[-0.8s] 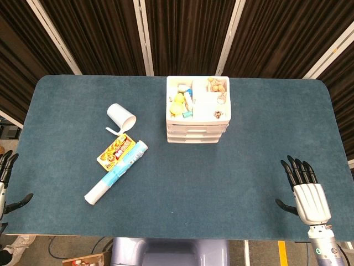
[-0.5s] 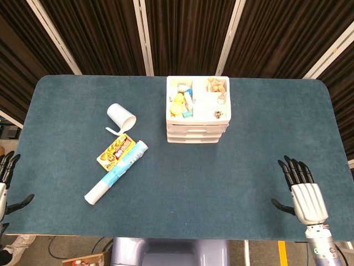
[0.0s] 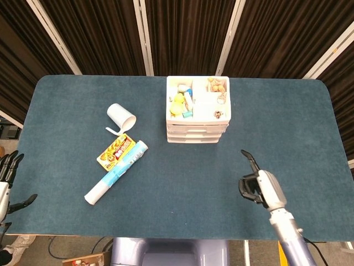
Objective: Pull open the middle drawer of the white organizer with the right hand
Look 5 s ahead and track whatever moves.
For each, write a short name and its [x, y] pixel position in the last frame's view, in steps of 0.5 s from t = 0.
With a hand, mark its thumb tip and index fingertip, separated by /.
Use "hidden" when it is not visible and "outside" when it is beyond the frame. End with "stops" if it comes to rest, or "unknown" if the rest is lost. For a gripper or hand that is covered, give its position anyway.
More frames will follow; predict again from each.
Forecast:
white drawer organizer: [197, 109] [197, 109] [197, 109] [197, 109] [196, 110] [194, 112] [192, 116] stops
translucent middle drawer: [196, 116] [196, 116] [196, 116] [196, 116] [194, 117] [192, 120] [190, 126] [190, 127] [190, 127] [190, 127] [189, 130]
right robot hand: [243, 194]/[241, 150] [204, 178]/[201, 142] [200, 173]/[197, 136] [196, 168]/[191, 130] [192, 167]/[185, 130] [189, 168]/[180, 133] [188, 178]/[178, 141] [192, 187]/[181, 147] [197, 183]/[188, 143] [202, 176]/[195, 139] [202, 170]/[194, 144]

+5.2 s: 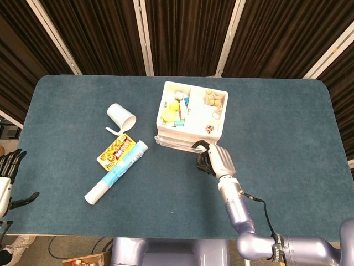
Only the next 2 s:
translucent middle drawer: [189, 131] [187, 137] [187, 144] [186, 151] [187, 154]
right robot hand: [202, 170]/[192, 147] [201, 176]/[190, 153] [204, 184]/[192, 160] [206, 190]/[193, 164] [205, 193]/[196, 155]

